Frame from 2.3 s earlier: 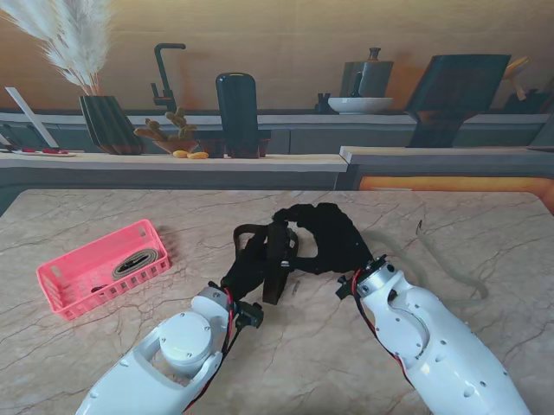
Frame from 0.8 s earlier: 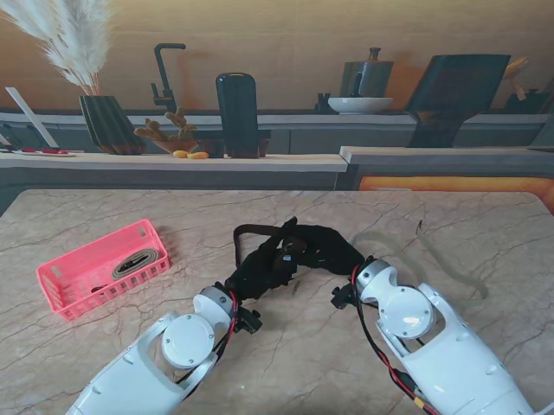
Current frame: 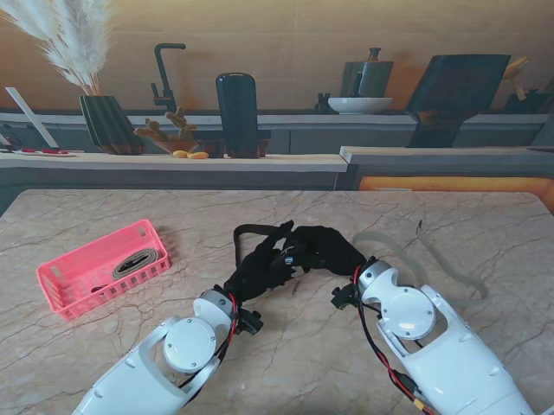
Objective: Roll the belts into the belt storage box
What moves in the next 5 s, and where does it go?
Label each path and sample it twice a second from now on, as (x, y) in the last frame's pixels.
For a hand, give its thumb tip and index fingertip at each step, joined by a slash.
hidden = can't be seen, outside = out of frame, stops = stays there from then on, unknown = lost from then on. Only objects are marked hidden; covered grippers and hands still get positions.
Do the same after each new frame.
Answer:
dark brown belt: (271, 247) (274, 243) (277, 240) (271, 244) (264, 250) (260, 251) (260, 251) (262, 251) (264, 252) (267, 249) (270, 242)
left hand: (292, 221)/(294, 249) (287, 229)/(295, 251) (278, 243)/(297, 255) (277, 248)/(300, 256) (269, 244)/(292, 252) (257, 235)/(283, 247) (258, 232)/(284, 244) (270, 234)/(293, 243) (279, 236)/(297, 244) stops
right hand: (287, 260)/(285, 239) (295, 242)/(294, 225) (300, 227)/(298, 212) (293, 226)/(291, 209) (278, 241)/(276, 223) (274, 252)/(267, 231) (280, 258)/(269, 231) (288, 263)/(278, 228) (290, 264)/(281, 229) (291, 252)/(284, 230) (299, 233)/(294, 215)

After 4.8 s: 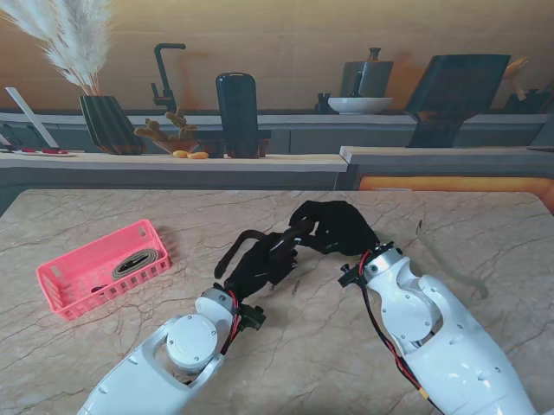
dark brown belt: (269, 245) (270, 241) (269, 239) (269, 237) (261, 240) (253, 244) (249, 245) (261, 250) (267, 254) stops
left hand: (278, 233)/(295, 249) (277, 239)/(298, 249) (277, 242)/(296, 253) (276, 245)/(293, 258) (267, 243)/(288, 255) (258, 242)/(283, 252) (249, 237)/(278, 247) (259, 229)/(284, 243) (275, 234)/(295, 244) (279, 238)/(296, 250) (281, 240)/(297, 254)
right hand: (295, 240)/(291, 222) (302, 229)/(296, 211) (306, 221)/(299, 204) (310, 214)/(301, 198) (296, 231)/(287, 209) (281, 247)/(273, 219) (276, 259)/(265, 230) (286, 264)/(280, 228) (298, 264)/(280, 227) (295, 262)/(278, 235) (295, 253)/(282, 234)

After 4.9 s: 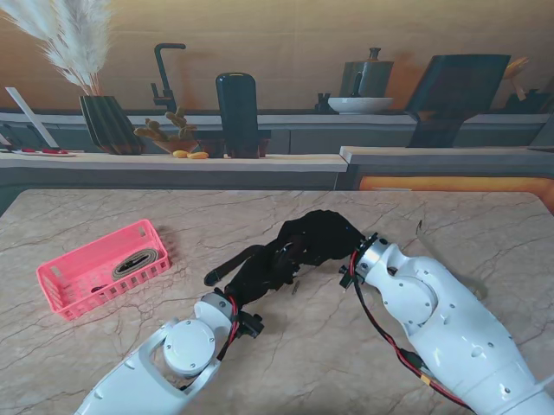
dark brown belt: (269, 256) (275, 249) (280, 241) (275, 244) (267, 245) (264, 245) (265, 245) (262, 249) (261, 253) (263, 257) (270, 258)
left hand: (280, 239)/(296, 253) (281, 241)/(299, 255) (281, 242)/(301, 256) (275, 247)/(297, 258) (263, 242)/(286, 252) (256, 239)/(281, 250) (256, 240)/(279, 252) (252, 238)/(276, 248) (248, 236)/(271, 236) (249, 232)/(270, 225) (259, 226)/(285, 239)
right hand: (293, 257)/(280, 237) (301, 238)/(289, 220) (309, 219)/(299, 203) (297, 224)/(287, 209) (281, 239)/(273, 219) (274, 249)/(268, 224) (274, 254)/(267, 226) (273, 253)/(265, 226) (272, 251)/(261, 230) (273, 277)/(266, 238) (283, 274)/(279, 231)

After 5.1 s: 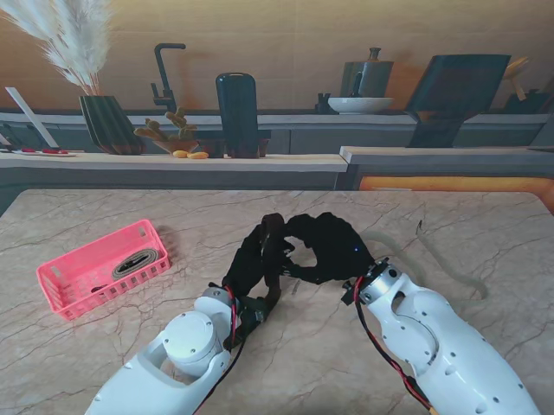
dark brown belt: (272, 259) (279, 266) (279, 274) (280, 275) (283, 270) (285, 266) (288, 261) (287, 259) (287, 259) (283, 250) (279, 245)
left hand: (261, 225)/(288, 243) (280, 234)/(300, 248) (286, 239)/(300, 256) (283, 245)/(298, 264) (281, 242)/(298, 261) (284, 241)/(300, 258) (281, 248)/(301, 260) (277, 247)/(299, 260) (274, 250)/(300, 259) (265, 238)/(297, 245) (257, 227)/(288, 239)
right hand: (286, 271)/(282, 228) (301, 268)/(286, 227) (299, 270)/(285, 238) (297, 267)/(283, 243) (302, 258)/(287, 238) (310, 243)/(297, 227) (314, 227)/(302, 214) (309, 222)/(296, 207) (300, 224)/(288, 207) (290, 227)/(285, 209) (284, 239)/(277, 216)

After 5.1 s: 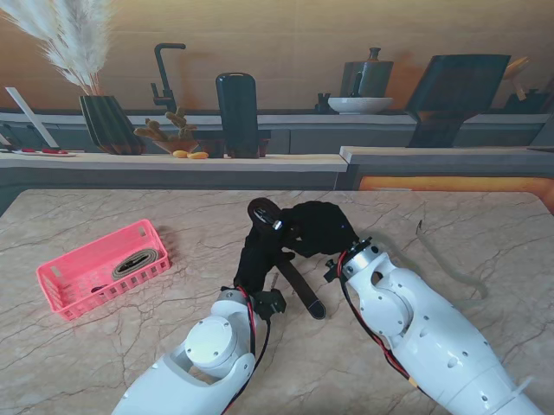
dark brown belt: (278, 244) (274, 247) (273, 256) (282, 266) (280, 270) (280, 274) (280, 279) (280, 284) (280, 284) (281, 281) (283, 269)
left hand: (256, 225)/(287, 238) (249, 227)/(277, 237) (248, 227)/(277, 230) (271, 228)/(294, 240) (279, 229)/(298, 248) (294, 225)/(298, 253) (285, 237)/(299, 262) (292, 233)/(298, 266) (295, 234)/(298, 266) (291, 235)/(297, 266) (284, 232)/(298, 257)
right hand: (283, 241)/(276, 217) (276, 257)/(271, 227) (283, 275)/(274, 234) (299, 252)/(294, 227) (306, 256)/(303, 220) (307, 270)/(295, 231) (306, 265)/(285, 238) (299, 272)/(287, 238) (290, 279)/(285, 242) (286, 274)/(279, 243) (290, 263)/(279, 235)

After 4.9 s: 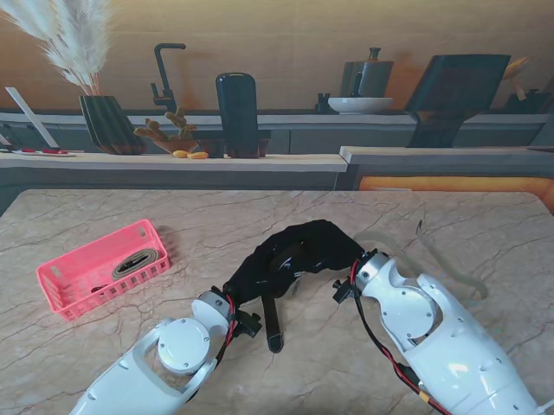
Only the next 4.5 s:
dark brown belt: (282, 271) (289, 257) (294, 241) (293, 236) (291, 227) (288, 226) (283, 225) (272, 224) (261, 225) (251, 226)
left hand: (285, 232)/(298, 259) (280, 231)/(298, 247) (278, 227)/(300, 243) (274, 227)/(298, 239) (275, 239)/(306, 247) (272, 240)/(305, 239) (267, 241)/(299, 236) (256, 238)/(286, 239) (247, 232)/(274, 233) (238, 229)/(267, 230)
right hand: (289, 265)/(278, 237) (297, 247)/(285, 227) (304, 233)/(284, 215) (303, 229)/(282, 212) (301, 223)/(281, 201) (300, 222)/(281, 198) (297, 220)/(282, 194) (290, 221)/(277, 200) (277, 228)/(269, 210) (270, 251)/(263, 216)

